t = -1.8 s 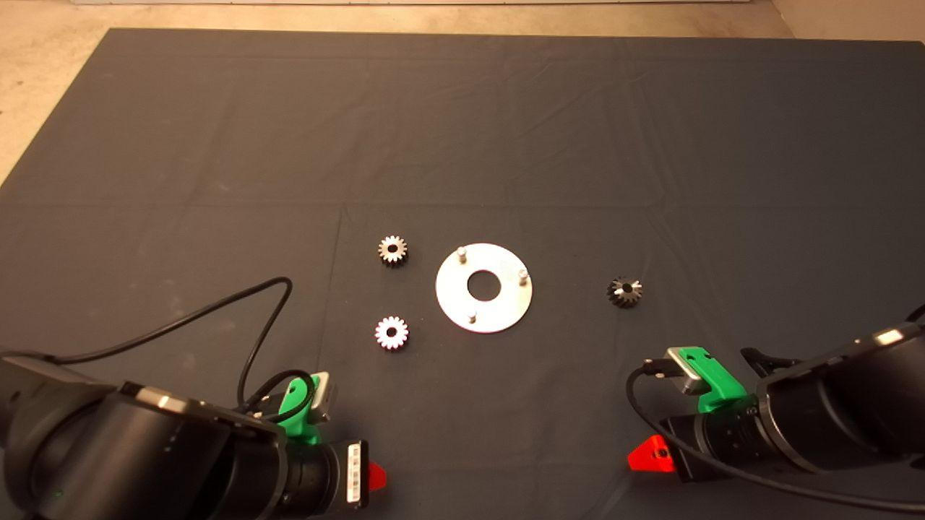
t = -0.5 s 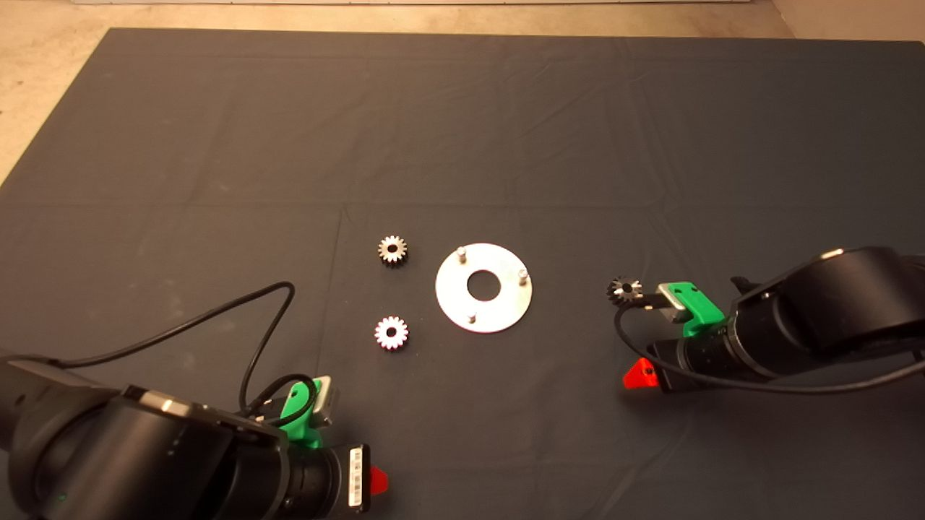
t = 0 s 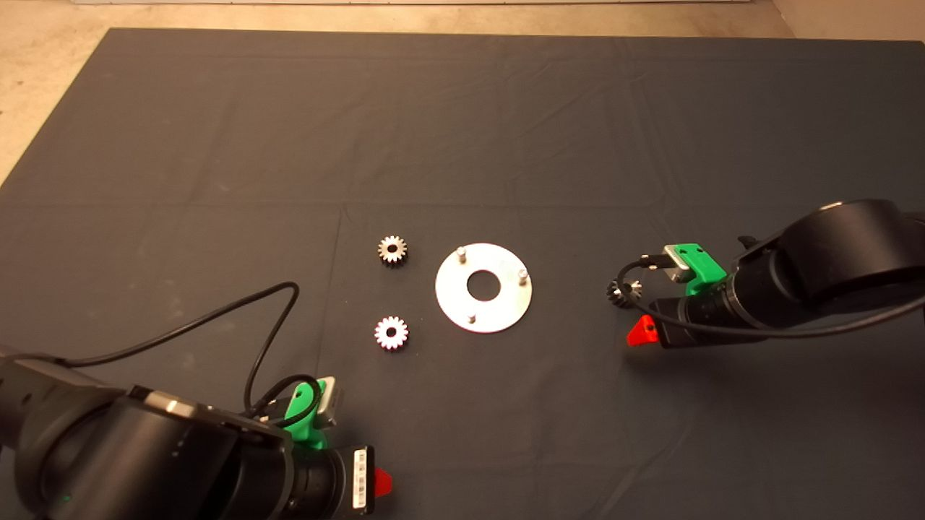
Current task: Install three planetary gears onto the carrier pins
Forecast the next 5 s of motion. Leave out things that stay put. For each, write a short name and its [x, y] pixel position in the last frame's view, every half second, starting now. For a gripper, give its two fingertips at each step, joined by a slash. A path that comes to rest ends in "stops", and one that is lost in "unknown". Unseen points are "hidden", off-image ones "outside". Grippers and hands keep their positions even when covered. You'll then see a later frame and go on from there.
robot's left gripper: [330, 500]/[381, 488] [335, 503]/[386, 492] [337, 503]/[388, 492] [338, 503]/[389, 493] [338, 504]/[389, 493] [337, 508]/[389, 497] [338, 509]/[389, 499] [337, 514]/[389, 503] stops
robot's right gripper: [635, 344]/[692, 341] [638, 321]/[695, 319] [624, 318]/[680, 315] [617, 310]/[673, 308] [614, 305]/[669, 304] [606, 305]/[660, 304] [605, 302]/[653, 302] [605, 296]/[647, 296] [609, 292]/[641, 292] stops

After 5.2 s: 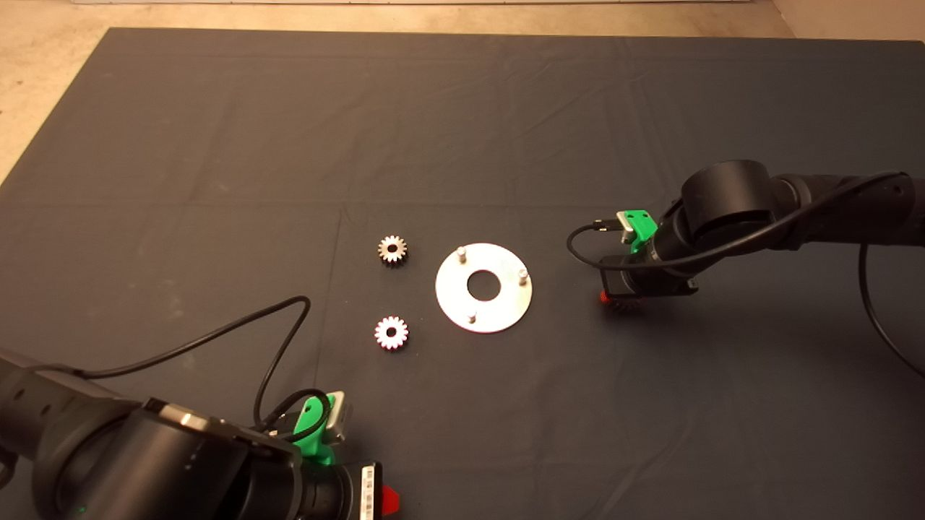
steel gear: [623, 298] [619, 308] [610, 307] [583, 293] [558, 280] [550, 273] [538, 272] [528, 272] [525, 273] stops
robot's right gripper: [609, 297]/[633, 297] [607, 308]/[631, 306] [603, 303]/[627, 301] [566, 290]/[590, 286] [547, 280]/[571, 276] [544, 273]/[567, 269] [524, 270]/[547, 266] [514, 272]/[537, 267] [513, 271]/[536, 266] stops

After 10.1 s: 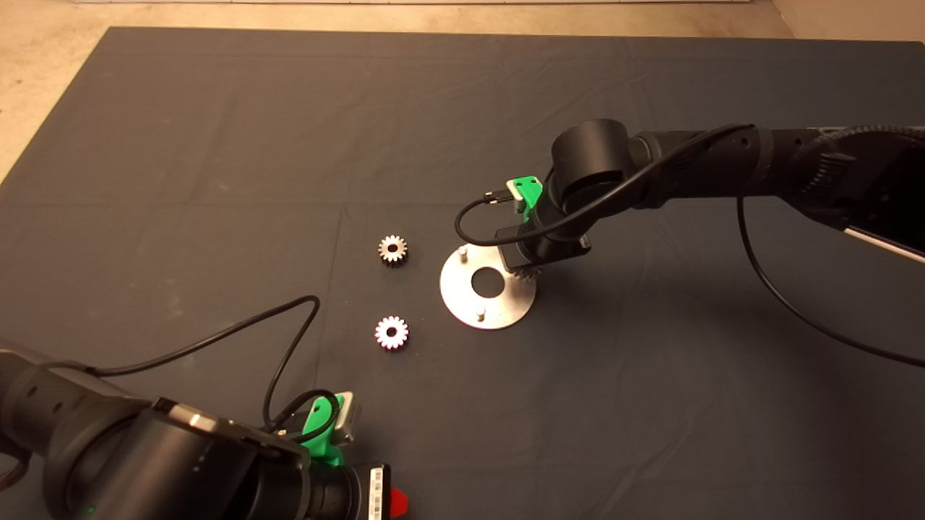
robot's left gripper: [345, 518]/[397, 508] [345, 518]/[397, 508] [345, 518]/[397, 508] [345, 518]/[397, 508] [345, 518]/[397, 508] [345, 518]/[397, 508] [345, 518]/[397, 508] [346, 511]/[398, 502] [346, 506]/[398, 498] [345, 492]/[397, 490] [325, 407]/[371, 415]
robot's right gripper: [514, 267]/[536, 262] [514, 267]/[536, 262] [512, 267]/[536, 262] [508, 268]/[541, 261] [504, 269]/[544, 260] [512, 259]/[559, 248] [620, 291]/[674, 281] [688, 358]/[751, 361] [696, 440]/[762, 446] [698, 457]/[764, 464] [698, 459]/[765, 467]

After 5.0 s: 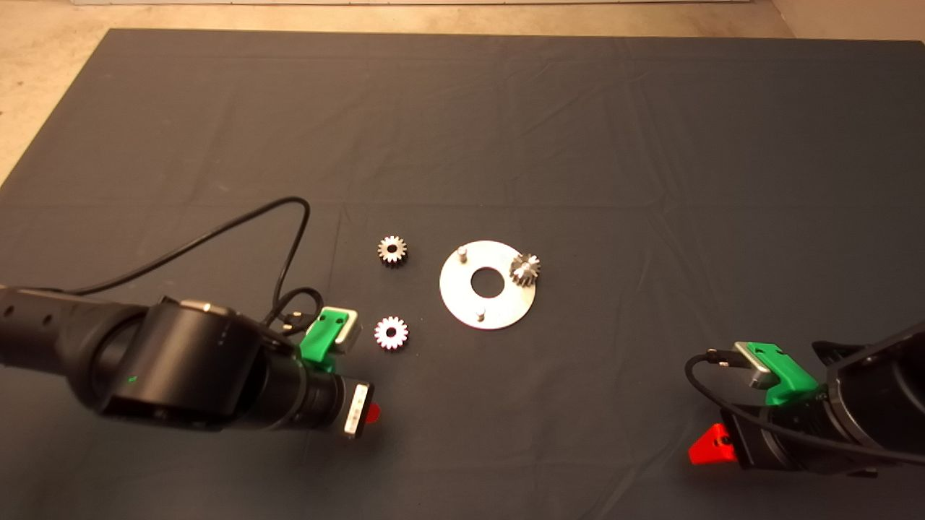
robot's left gripper: [325, 407]/[371, 415] [317, 359]/[359, 368] [346, 346]/[387, 357] [362, 342]/[403, 354] [367, 336]/[407, 347] [366, 325]/[406, 335] [369, 322]/[409, 331] [374, 323]/[415, 331] [377, 327]/[417, 334] [376, 329]/[417, 336] [377, 338]/[418, 345]

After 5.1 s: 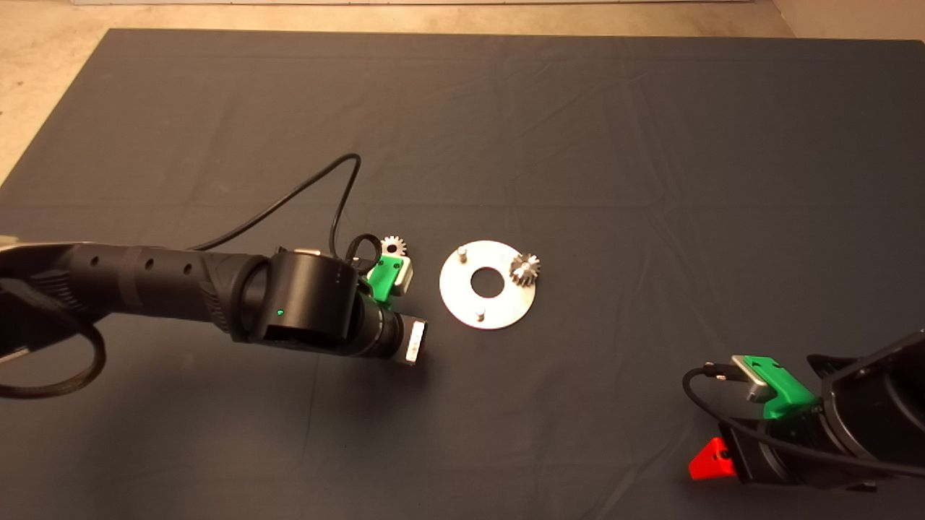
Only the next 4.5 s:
robot's left gripper: [377, 338]/[418, 345] [380, 340]/[416, 347] [384, 343]/[412, 348] [386, 344]/[410, 348] [387, 344]/[409, 348] [390, 344]/[407, 347] [391, 344]/[406, 347] [393, 345]/[405, 347] [399, 351]/[411, 354] [413, 332]/[426, 336]

